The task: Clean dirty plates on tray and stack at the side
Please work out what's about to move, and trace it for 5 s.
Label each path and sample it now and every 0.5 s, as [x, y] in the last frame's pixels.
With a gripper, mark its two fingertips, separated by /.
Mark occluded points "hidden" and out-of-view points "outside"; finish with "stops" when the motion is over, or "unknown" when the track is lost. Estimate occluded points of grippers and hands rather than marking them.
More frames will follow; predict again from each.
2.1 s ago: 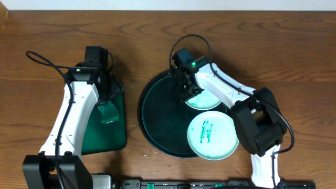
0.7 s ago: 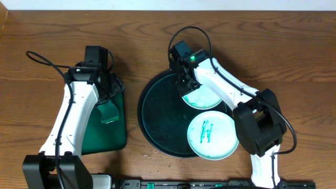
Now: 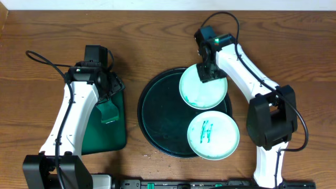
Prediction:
robot's right gripper: [206, 80]/[215, 77] [218, 73]/[224, 71] [220, 76]/[227, 75] [221, 75]/[228, 74] [221, 80]/[227, 79] [224, 80]/[224, 80] [224, 81]/[224, 81] [224, 77]/[224, 77] stops

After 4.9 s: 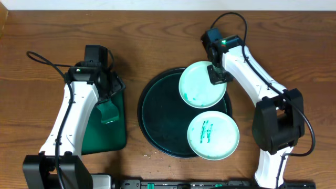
robot's right gripper: [225, 79]/[225, 79] [222, 77]/[222, 77] [221, 71]/[221, 71] [231, 61]/[231, 61] [217, 69]/[231, 68] [189, 86]/[201, 81] [178, 98]/[188, 91] [177, 100]/[185, 95] [176, 98]/[183, 94] [178, 98]/[181, 96] [179, 96]/[179, 96]

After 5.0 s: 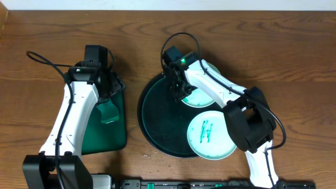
robot's right gripper: [179, 96]/[179, 96] [179, 97]/[179, 97] [182, 91]/[182, 91] [186, 87]/[186, 87] [188, 88]/[201, 82] [204, 82]/[216, 78] [210, 74]/[225, 71] [216, 71]/[223, 70] [218, 73]/[228, 72] [222, 80]/[222, 80] [221, 80]/[221, 80]

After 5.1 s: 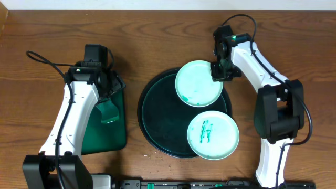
mint plate with small green spots: [199, 83] [200, 81] [194, 88] [189, 96] [187, 104] [187, 108] stops
robot's right gripper: [221, 80]/[221, 80] [224, 74]/[224, 74] [213, 82]/[213, 82] [212, 87]/[212, 87] [206, 96]/[206, 96] [205, 97]/[207, 96] [198, 100]/[214, 92] [202, 104]/[211, 100] [202, 104]/[212, 100] [204, 104]/[211, 102] [208, 105]/[213, 104]

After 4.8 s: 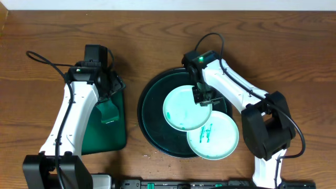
mint plate with small green spots: [187, 108] [187, 108] [186, 108] [187, 108] [187, 105] [189, 106] [189, 106] [189, 106] [188, 104] [188, 103] [187, 101]
robot's right gripper: [208, 105]/[213, 104] [208, 105]/[212, 104] [210, 105]/[210, 105] [211, 104]/[211, 104] [210, 96]/[210, 96] [207, 91]/[214, 89] [209, 97]/[216, 96] [207, 101]/[213, 101] [210, 104]/[210, 104] [210, 103]/[210, 103] [210, 92]/[210, 92]

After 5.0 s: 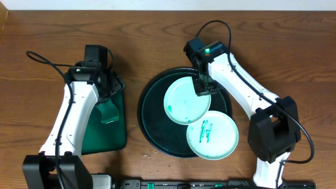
mint plate with small green spots: [187, 101] [194, 101] [194, 101] stops
robot's right gripper: [210, 92]/[210, 92] [213, 91]/[213, 91] [197, 99]/[207, 95] [181, 103]/[186, 100] [177, 110]/[182, 107] [169, 113]/[174, 110] [171, 115]/[174, 113] [174, 115]/[174, 114] [173, 106]/[173, 106] [173, 100]/[178, 97] [200, 91]/[204, 90]

